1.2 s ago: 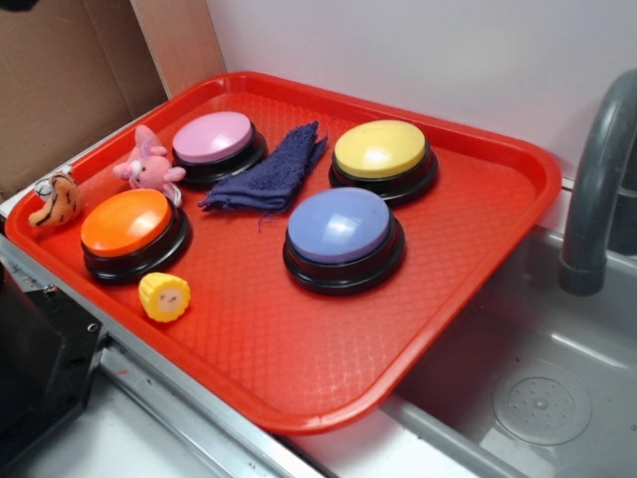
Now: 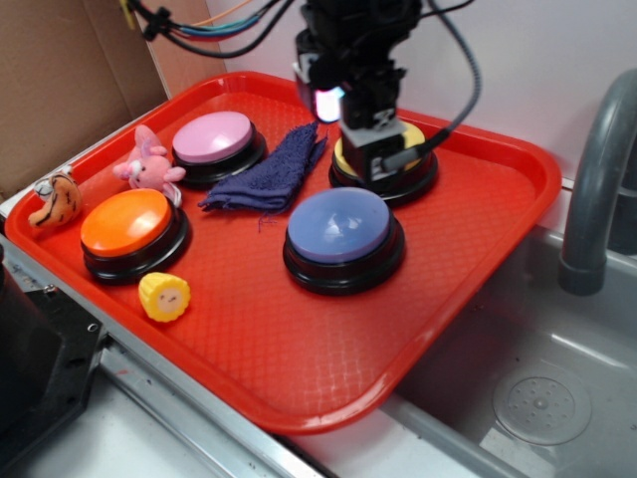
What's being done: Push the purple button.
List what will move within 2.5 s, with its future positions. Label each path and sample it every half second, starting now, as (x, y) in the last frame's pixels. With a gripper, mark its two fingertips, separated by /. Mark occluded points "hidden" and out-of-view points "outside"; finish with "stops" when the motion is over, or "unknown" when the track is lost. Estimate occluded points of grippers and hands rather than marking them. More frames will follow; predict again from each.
purple button with black base: (343, 241) (343, 241) (348, 237) (353, 233) stops
robot's right gripper: (335, 127)/(376, 178) (314, 132)/(352, 183) (299, 193)/(335, 248) (315, 204)/(347, 260) (325, 176)/(354, 229) (322, 179)/(354, 227)

